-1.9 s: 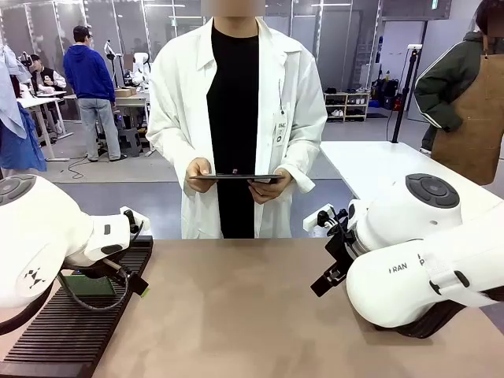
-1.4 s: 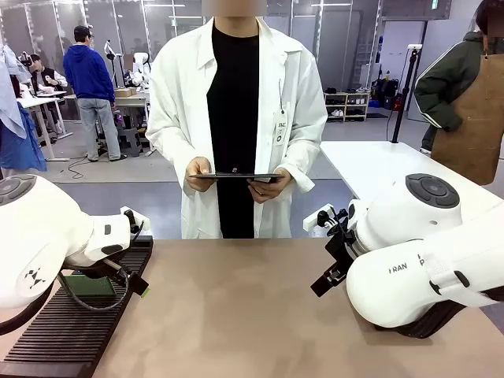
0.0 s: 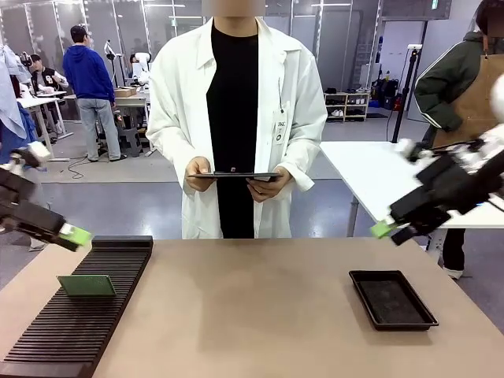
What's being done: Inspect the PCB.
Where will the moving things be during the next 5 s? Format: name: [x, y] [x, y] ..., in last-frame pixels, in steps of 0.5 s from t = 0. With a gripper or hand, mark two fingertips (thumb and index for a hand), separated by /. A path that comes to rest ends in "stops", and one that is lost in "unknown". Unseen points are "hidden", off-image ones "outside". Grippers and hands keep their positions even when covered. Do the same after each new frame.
robot's left gripper: [92, 244]/[85, 247] outside outside outside outside [4, 262]/outside [33, 282]/[33, 251] [35, 283]/[37, 252] [46, 284]/[58, 249] [52, 295]/[66, 261] [53, 297]/[67, 266]
robot's right gripper: [390, 243]/[372, 236] [470, 248]/[469, 221] outside stops

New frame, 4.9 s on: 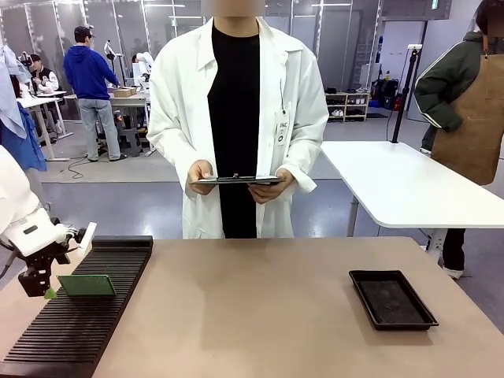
green circuit board: [87, 286] [87, 286] [87, 286] [87, 285] [87, 278] [91, 264] [102, 254] [118, 248] [131, 241] [141, 233] [152, 225]
hand on the right: [277, 176]/[248, 184] [277, 176]/[248, 184] [277, 175]/[248, 184] [277, 175]/[247, 183] [276, 173]/[245, 183] [276, 173]/[245, 183] [276, 172]/[245, 182] [276, 170]/[245, 180] [273, 169]/[248, 180] [268, 170]/[252, 182] [263, 170]/[257, 184]
robot's left gripper: [52, 296]/[66, 264] [64, 294]/[72, 274] [70, 294]/[75, 283] [72, 289]/[73, 287] [72, 287]/[73, 286] [70, 263]/[70, 262] [105, 265]/[105, 265] [123, 257]/[123, 257] [127, 260]/[127, 260] [158, 251]/[158, 252] [157, 230]/[157, 231]

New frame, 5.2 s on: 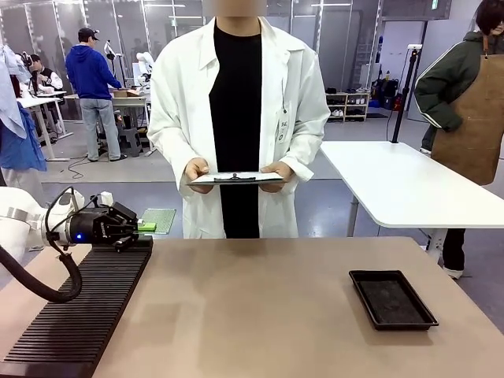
green circuit board: [156, 221] [156, 221] [156, 221] [156, 221] [155, 221] [156, 221] [156, 221] [163, 212] [180, 180] [206, 158] [231, 150]
black clipboard with paper: [236, 178] [243, 180] [250, 183] [250, 181] [258, 179] [262, 177] [259, 178] [257, 187] [258, 192] [257, 191] [255, 188]
red pen: [235, 175] [241, 177] [248, 180] [248, 179] [255, 176] [260, 174] [259, 176] [256, 186] [256, 193] [255, 192] [253, 188]
hand on the left: [205, 171]/[213, 185] [186, 178]/[196, 190] [167, 185]/[179, 196] [149, 200]/[162, 204] [148, 210]/[146, 213] [152, 212]/[140, 217] [153, 212]/[141, 217] [160, 203]/[149, 207] [166, 169]/[170, 177] [187, 150]/[198, 158] [213, 145]/[221, 151]
hand on the right: [261, 170]/[258, 184] [265, 171]/[261, 187] [268, 172]/[264, 190] [270, 171]/[266, 189] [277, 169]/[272, 186] [273, 166]/[268, 184] [268, 166]/[264, 185] [273, 173]/[268, 191] [276, 177]/[273, 194] stops
robot's left gripper: [157, 228]/[157, 229] [157, 229]/[157, 230] [157, 229]/[157, 230] [157, 229]/[157, 230] [157, 229]/[157, 230] [157, 229]/[157, 230] [156, 225]/[157, 234] [149, 214]/[153, 243] stops

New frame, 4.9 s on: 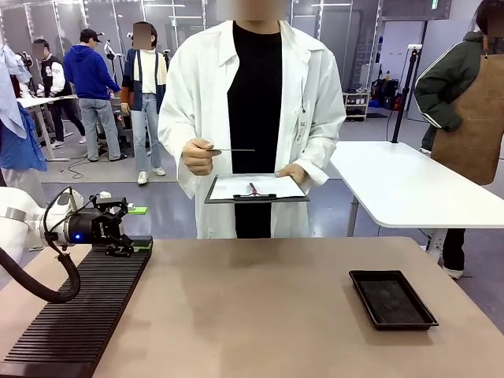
green circuit board: [230, 150] [232, 150] [234, 149] [239, 144] [240, 140] [242, 143] [256, 147] [278, 145] [293, 162] [310, 181] [320, 189]
black clipboard with paper: [255, 187] [255, 188] [253, 186] [253, 186] [253, 185] [253, 184] [257, 185] [263, 185] [264, 190] [271, 193] [281, 194]
red pen: [253, 188] [252, 189] [250, 187] [251, 186] [250, 185] [251, 184] [255, 185] [260, 185] [261, 189] [270, 193] [280, 194]
hand on the left: [212, 146]/[220, 152] [214, 143]/[222, 150] [215, 141]/[224, 149] [219, 135]/[230, 142] [222, 138]/[230, 137] [225, 143]/[230, 139] [241, 143]/[247, 141] [258, 139]/[264, 141] [280, 159]/[284, 165] [296, 175]/[293, 185] [307, 182]/[301, 193]
hand on the right: [276, 175]/[275, 191] [276, 175]/[274, 191] [275, 174]/[272, 190] [275, 173]/[272, 189] [273, 173]/[272, 188] [272, 172]/[272, 188] [275, 173]/[273, 189] [278, 173]/[276, 189] [279, 174]/[276, 191] [289, 175]/[284, 193] [301, 179]/[295, 195]
robot's left gripper: [148, 213]/[152, 243] [148, 213]/[152, 243] [127, 206]/[131, 239] [11, 217]/[27, 259] outside outside stops
robot's right gripper: outside outside outside outside outside outside outside outside outside outside [487, 246]/[488, 207]

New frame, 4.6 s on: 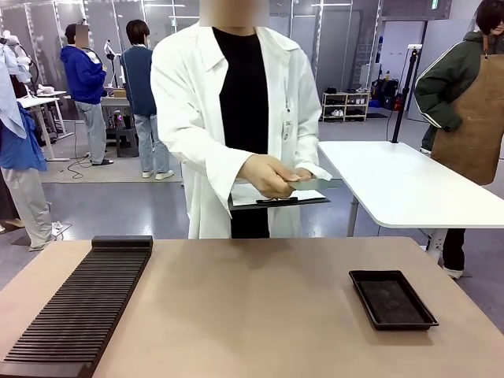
green circuit board: [313, 184] [321, 191] [327, 189] [333, 188] [330, 190] [326, 191] [323, 191] stops
black clipboard with paper: [273, 194] [283, 195] [288, 194] [293, 193] [291, 194] stops
red pen: [272, 194] [282, 195] [287, 194] [291, 193] [290, 194] stops
hand on the left: [299, 178]/[295, 188] [309, 183]/[302, 195] [313, 182]/[306, 194] [317, 181]/[310, 193] [315, 182]/[307, 194] [312, 183]/[305, 196] stops
hand on the right: [291, 176]/[286, 194] [303, 180]/[298, 195] [307, 180]/[302, 195] [311, 179]/[306, 195] [309, 179]/[304, 195] [306, 180]/[302, 196] [304, 180]/[300, 196] stops
robot's right gripper: outside [476, 236]/[476, 194] [409, 209]/[405, 162] [365, 221]/[360, 173] [343, 223]/[341, 174] [329, 204]/[329, 188] [325, 193]/[325, 193] stops

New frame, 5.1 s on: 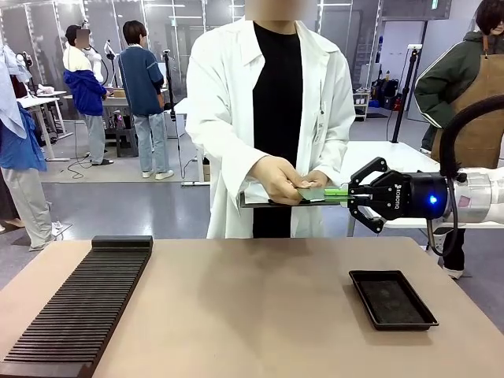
green circuit board: [323, 194] [323, 195] [323, 194] [325, 188] [327, 182] [346, 192] [389, 226] [406, 256] [402, 280] [397, 288] [394, 292]
black clipboard with paper: [287, 195] [280, 193] [269, 196] [262, 193] [256, 190] [250, 188] [246, 188] [226, 173] [228, 165] [243, 164] [261, 165]
red pen: [286, 195] [278, 193] [267, 196] [259, 191] [252, 186] [241, 175] [224, 155] [229, 146] [221, 142] [231, 141] [248, 141]
hand on the left: [310, 185]/[303, 198] [295, 160]/[310, 206] [261, 150]/[287, 196] [258, 163]/[270, 193] [255, 177]/[254, 190] [246, 176]/[240, 180] [229, 153]/[229, 160] [234, 147]/[236, 154] [226, 145]/[227, 151] [236, 145]/[238, 151] [251, 146]/[255, 151]
hand on the right: [302, 179]/[299, 196] [291, 183]/[288, 195] [283, 182]/[282, 198] [281, 180]/[279, 195] [279, 178]/[276, 193] [277, 176]/[273, 191] [273, 176]/[267, 190] [262, 162]/[245, 177] [255, 158]/[238, 169] [263, 159]/[249, 169] [274, 159]/[262, 169]
robot's right gripper: [324, 196]/[324, 194] [324, 196]/[324, 194] [324, 196]/[324, 194] [324, 196]/[324, 194] [324, 196]/[324, 194] [349, 183]/[349, 182] [396, 236]/[396, 235] [412, 267]/[412, 266] [404, 288]/[403, 288] [394, 303]/[393, 303] [392, 303]/[390, 302]

